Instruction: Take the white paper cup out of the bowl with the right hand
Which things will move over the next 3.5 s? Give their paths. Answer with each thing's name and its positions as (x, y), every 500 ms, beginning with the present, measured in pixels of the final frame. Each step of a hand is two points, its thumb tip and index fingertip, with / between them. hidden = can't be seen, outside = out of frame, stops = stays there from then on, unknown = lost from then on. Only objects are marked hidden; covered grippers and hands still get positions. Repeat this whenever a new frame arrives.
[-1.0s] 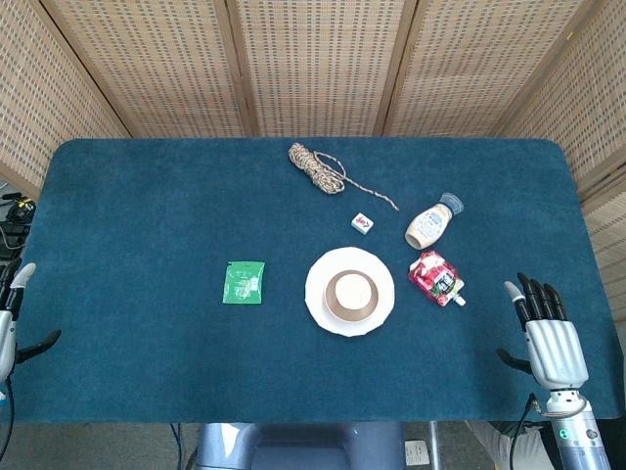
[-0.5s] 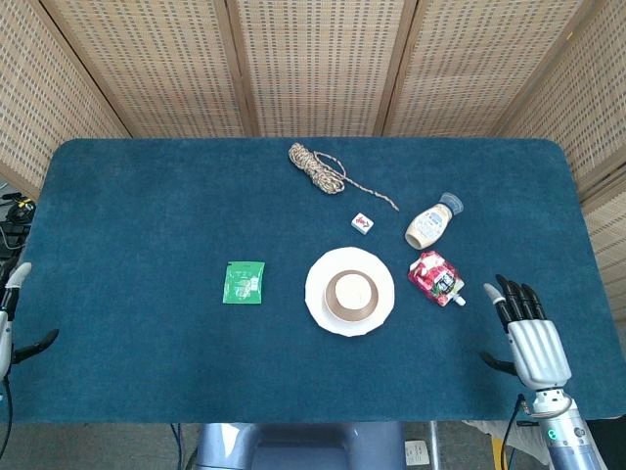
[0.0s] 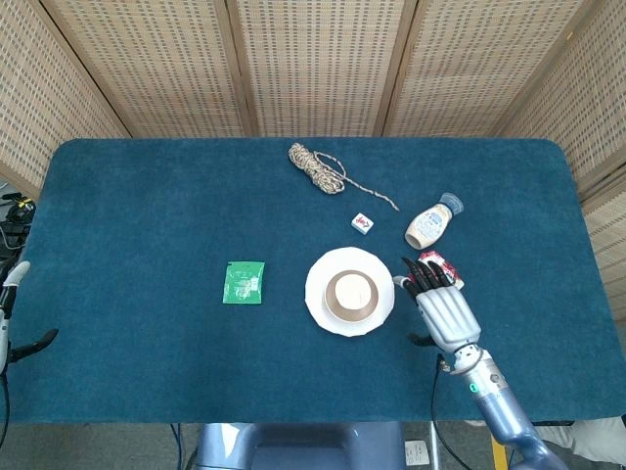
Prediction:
white paper cup: (353, 292) (353, 292) (353, 292) (349, 299) (359, 282) (429, 285) (449, 312) (463, 320)
left robot hand: (57, 331)/(27, 263) (59, 330)/(31, 263) (61, 331)/(33, 263) (62, 331)/(34, 263) (60, 330)/(33, 262) (65, 332)/(40, 265) stops
right robot hand: (410, 337)/(395, 279) (367, 326)/(356, 275) (358, 314)/(348, 265) (354, 315)/(346, 273) (363, 298)/(358, 255) (432, 303)/(434, 257) (453, 330)/(454, 284) (467, 338)/(467, 293)

